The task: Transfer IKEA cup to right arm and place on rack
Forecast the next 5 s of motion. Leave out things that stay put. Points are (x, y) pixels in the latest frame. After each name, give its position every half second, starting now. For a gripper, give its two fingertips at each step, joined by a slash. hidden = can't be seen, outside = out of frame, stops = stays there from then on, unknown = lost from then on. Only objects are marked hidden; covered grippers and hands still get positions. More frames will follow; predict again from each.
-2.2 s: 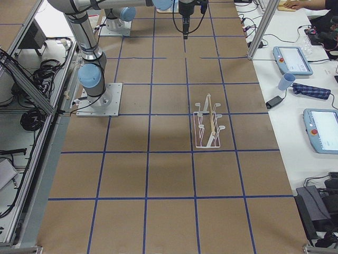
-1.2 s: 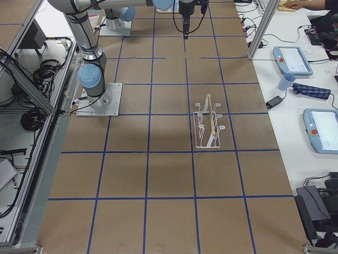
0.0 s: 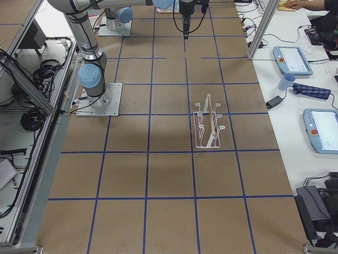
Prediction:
robot's right gripper: (187, 28)/(186, 38) (189, 30)/(188, 41) (189, 32)/(186, 46) (186, 27)/(178, 43) (185, 12)/(174, 27) outside/(175, 13) outside/(177, 5) outside/(176, 5) outside/(174, 4) outside/(175, 3) outside

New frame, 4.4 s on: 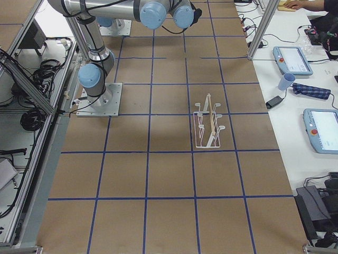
light blue cup: hidden hidden hidden hidden hidden hidden (189, 62) (193, 76) (197, 91) (199, 98) (199, 102)
robot's left gripper: outside outside (180, 2)/outside (182, 1)/outside (180, 2)/outside (180, 7)/(182, 4) outside outside outside outside outside
robot's right gripper: outside/(174, 3) outside/(176, 0) outside outside/(178, 1) (185, 3)/(179, 15) (188, 31)/(184, 42) (195, 55)/(193, 65) (202, 73)/(201, 81) (202, 85)/(203, 94) (202, 91)/(203, 99) (202, 95)/(202, 103)

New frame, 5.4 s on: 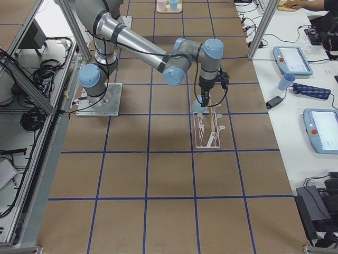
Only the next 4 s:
robot's right gripper: (203, 97)/(203, 106) (203, 95)/(204, 107) (202, 89)/(203, 102) (193, 72)/(193, 85) (186, 56)/(187, 68) (187, 39)/(188, 50) (188, 30)/(188, 40) stops

